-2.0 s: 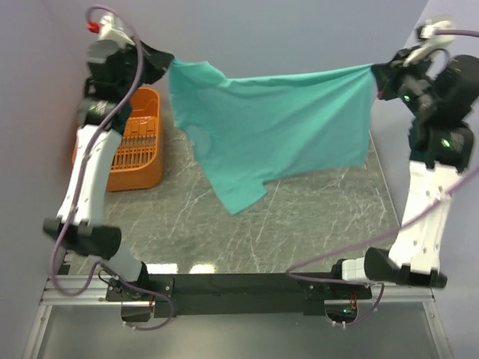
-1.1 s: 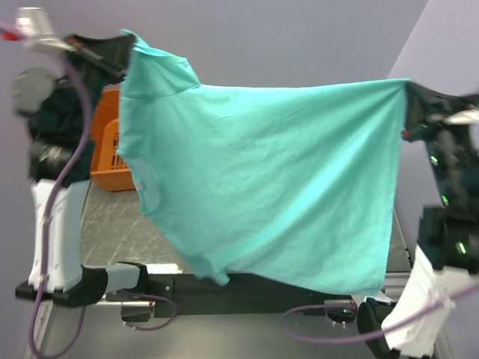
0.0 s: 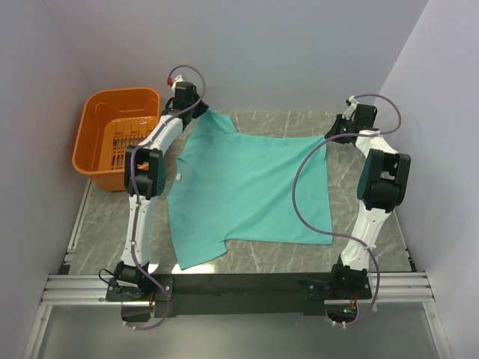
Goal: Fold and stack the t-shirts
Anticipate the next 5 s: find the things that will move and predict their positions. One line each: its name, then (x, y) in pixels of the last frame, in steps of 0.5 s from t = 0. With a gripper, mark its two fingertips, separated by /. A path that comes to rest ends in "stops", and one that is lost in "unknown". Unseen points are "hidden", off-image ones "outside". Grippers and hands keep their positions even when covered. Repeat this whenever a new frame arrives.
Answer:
robot's left gripper: (208, 107)/(208, 107) (208, 116)/(208, 116) (205, 112)/(205, 112) (201, 122)/(201, 122) (194, 127)/(194, 127) (191, 132)/(191, 132) (190, 139)/(190, 139) (190, 145)/(190, 145) (190, 146)/(190, 146) (190, 151)/(190, 151) (188, 147)/(201, 145)
robot's right gripper: (326, 137)/(326, 137) (320, 140)/(320, 140) (320, 144)/(320, 144) (323, 152)/(323, 152) (325, 156)/(325, 156) (327, 159)/(327, 159) (328, 160)/(328, 160) (328, 161)/(328, 161) (327, 163)/(327, 163) (327, 164)/(327, 164) (327, 163)/(334, 165)

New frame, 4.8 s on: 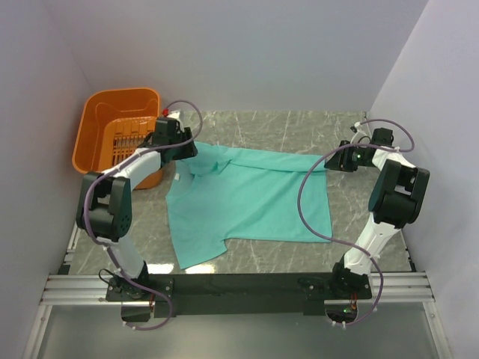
teal t-shirt: (242, 199) (242, 199) (242, 199) (242, 199) (242, 199) (242, 199) (242, 198) (242, 198) (245, 197) (260, 190) (273, 184)
robot's left gripper: (187, 153)/(197, 151) (202, 143)/(214, 143) (210, 149)/(223, 151) (220, 164)/(224, 165) (225, 169)/(225, 169) (219, 171)/(229, 173) (190, 137)/(204, 134) (190, 144)/(203, 140) (186, 143)/(199, 140) (183, 140)/(197, 136) (195, 161)/(208, 159)
robot's right gripper: (325, 166)/(329, 167) (326, 161)/(333, 162) (326, 160)/(331, 162) (326, 161)/(331, 162) (326, 160)/(332, 162) (326, 163)/(332, 165) (322, 157)/(329, 159) (318, 157)/(326, 159) (319, 159)/(319, 159) (331, 140)/(331, 140) (334, 129)/(344, 131)

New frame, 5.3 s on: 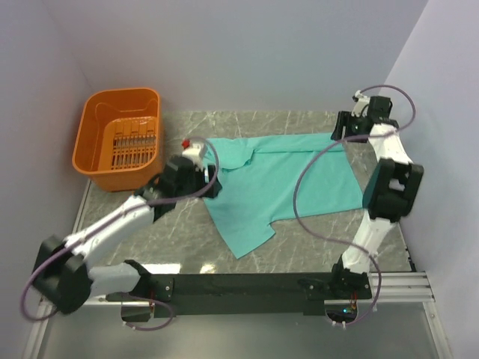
teal t-shirt: (274, 184) (274, 184) (274, 184) (274, 184) (275, 184) (275, 183) (275, 183) (275, 183) (275, 183) (275, 180) (276, 174)
robot's left gripper: (203, 184)/(221, 186) (224, 213)/(241, 225) (230, 246)/(245, 259) (234, 250)/(240, 256) (241, 253)/(241, 253) (241, 246)/(241, 246) (240, 247)/(240, 247) (238, 249)/(238, 249) (239, 247)/(239, 247) (236, 231)/(236, 231) (231, 207)/(231, 207)
robot's right gripper: (332, 138)/(347, 140) (323, 210)/(333, 198) (335, 217)/(345, 207) (335, 217)/(345, 208) (347, 210)/(359, 204) (361, 197)/(375, 193) (366, 197)/(378, 196) (361, 204)/(369, 204) (362, 205)/(365, 205) (365, 193)/(365, 193) (363, 180)/(363, 180)

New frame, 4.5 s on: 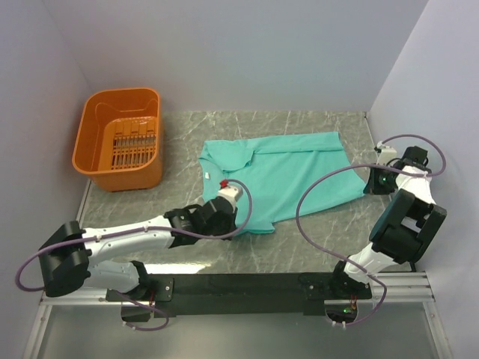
teal t-shirt: (275, 179) (276, 173) (276, 169) (275, 167) (275, 165) stops
robot's left gripper: (236, 229)/(236, 229) (231, 206)/(231, 206) (228, 182)/(228, 182) (229, 163)/(229, 163) (230, 157)/(230, 157) (230, 151)/(230, 151) (232, 145)/(232, 145) (232, 138)/(232, 138) (232, 136)/(232, 136) (227, 139)/(227, 139) (228, 139)/(228, 139)
robot's right gripper: (365, 191)/(365, 191) (363, 179)/(363, 179) (356, 168)/(356, 168) (353, 160)/(353, 160) (352, 162)/(352, 162) (353, 161)/(353, 161) (353, 163)/(353, 163) (354, 163)/(354, 163) (354, 163)/(354, 163) (349, 163)/(349, 163) (349, 160)/(349, 160)

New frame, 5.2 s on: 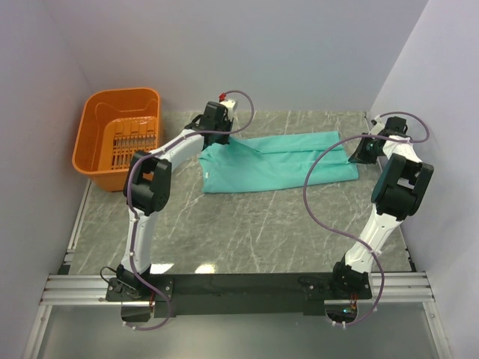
robot's left gripper: (228, 138)/(228, 138) (228, 141)/(228, 141) (228, 137)/(228, 137) (227, 138)/(227, 138) (216, 132)/(231, 134) (198, 171)/(213, 168) (202, 191)/(212, 184) (206, 189)/(209, 187) (195, 194)/(201, 190) (185, 189)/(199, 183) (176, 193)/(194, 188)
robot's right gripper: (349, 160)/(349, 160) (350, 161)/(350, 161) (351, 160)/(351, 160) (351, 161)/(351, 161) (350, 157)/(359, 161) (338, 173)/(347, 172) (336, 176)/(345, 175) (336, 176)/(345, 175) (333, 184)/(341, 180) (317, 199)/(320, 187) (323, 190)/(326, 180)

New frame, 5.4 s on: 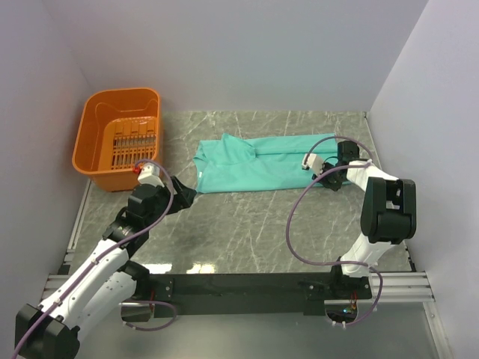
teal t-shirt: (269, 163) (272, 167) (281, 177) (280, 177) (276, 176) (269, 171) (268, 170) (269, 170) (271, 171) (287, 182) (290, 184)
robot's left gripper: (177, 196)/(195, 191) (181, 202)/(199, 196) (201, 205)/(212, 196) (211, 192)/(219, 182) (205, 173)/(206, 173) (198, 139)/(206, 134) (198, 135)/(211, 130) (192, 183)/(204, 179) (209, 197)/(221, 194) (263, 226)/(275, 224) (267, 216)/(277, 209)
robot's right gripper: (325, 186)/(326, 183) (328, 199)/(328, 199) (327, 209)/(333, 199) (320, 184)/(329, 177) (327, 183)/(336, 176) (325, 181)/(333, 177) (324, 168)/(332, 165) (327, 180)/(335, 178) (333, 186)/(333, 186) (350, 207)/(357, 207) (355, 201)/(364, 200)

